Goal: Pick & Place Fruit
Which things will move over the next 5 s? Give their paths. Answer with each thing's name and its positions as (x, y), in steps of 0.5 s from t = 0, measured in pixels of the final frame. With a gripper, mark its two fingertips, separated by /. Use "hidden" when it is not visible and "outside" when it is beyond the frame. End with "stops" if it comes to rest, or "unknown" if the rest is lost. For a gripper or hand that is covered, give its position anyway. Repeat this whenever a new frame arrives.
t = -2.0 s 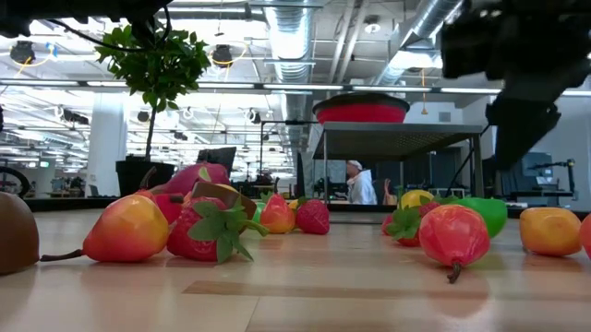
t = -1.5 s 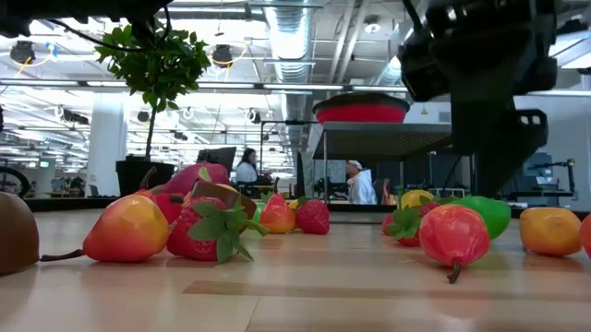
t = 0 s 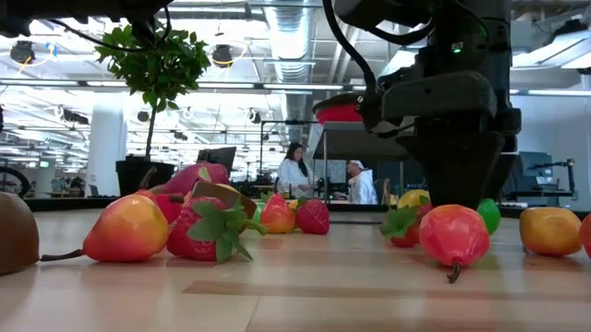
green toy fruit half: (474, 218) (474, 218) (477, 217) (475, 204) (445, 171) (450, 175) (449, 175) (450, 175) (415, 97) (374, 26) hidden
robot's right gripper: (447, 242)/(467, 235) (438, 240)/(459, 236) (441, 239)/(455, 236) (448, 232)/(453, 231) (415, 190)/(421, 194) (423, 193)/(427, 195) (420, 192)/(424, 194) (422, 193)/(425, 195) (392, 108)/(394, 111) (353, 27)/(354, 30) (359, 37)/(361, 38)

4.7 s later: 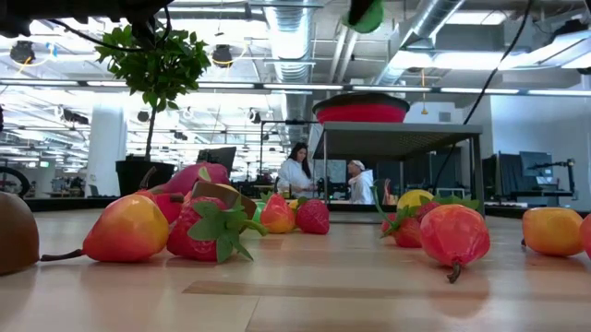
robot's right gripper: (356, 23)/(357, 24) (357, 66)/(359, 66) (353, 114)/(354, 115) (353, 116)/(354, 117) (354, 89)/(356, 90) (360, 36)/(360, 36) (366, 46)/(366, 47) (417, 59)/(417, 59) (450, 149)/(449, 150) (459, 201)/(459, 201) (426, 163)/(426, 163)

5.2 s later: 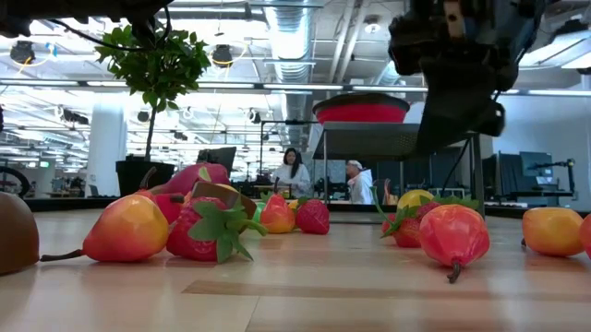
small red strawberry: (396, 224) (396, 224) (396, 224) (386, 224) (376, 223) (366, 223) (366, 223) (366, 223) (366, 223) (364, 223) (353, 177)
robot's right gripper: (419, 156)/(419, 156) (427, 158)/(432, 165) (436, 187)/(450, 198) (425, 184)/(438, 195) (423, 216)/(438, 227) (405, 210)/(419, 223) (388, 204)/(401, 217) (385, 204)/(399, 217) (382, 217)/(396, 229) (372, 227)/(378, 232) (372, 212)/(372, 212)

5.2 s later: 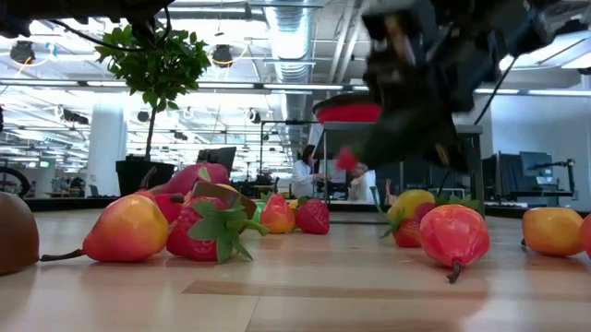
small red strawberry: (349, 159) (346, 82) (351, 32) (356, 42) (344, 65) hidden hidden hidden hidden hidden hidden
robot's right gripper: (361, 159)/(361, 159) (345, 71)/(345, 71) (358, 28)/(358, 28) (362, 51)/(362, 51) (338, 84)/(338, 84) (348, 120)/(348, 120) (346, 120)/(348, 119) (354, 84)/(354, 84) (356, 61)/(356, 61) (391, 48)/(391, 48) (415, 30)/(415, 30)

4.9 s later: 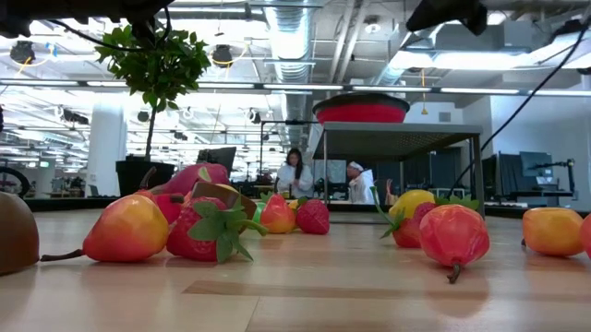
robot's right gripper: (410, 27)/(410, 27) (435, 57)/(435, 57) (453, 82)/(453, 82) (433, 107)/(433, 107) (433, 152)/(433, 152) (439, 171)/(439, 171) (438, 176)/(440, 176) (417, 176)/(444, 183) (393, 210)/(429, 212) (369, 219)/(404, 222) (371, 219)/(402, 222)

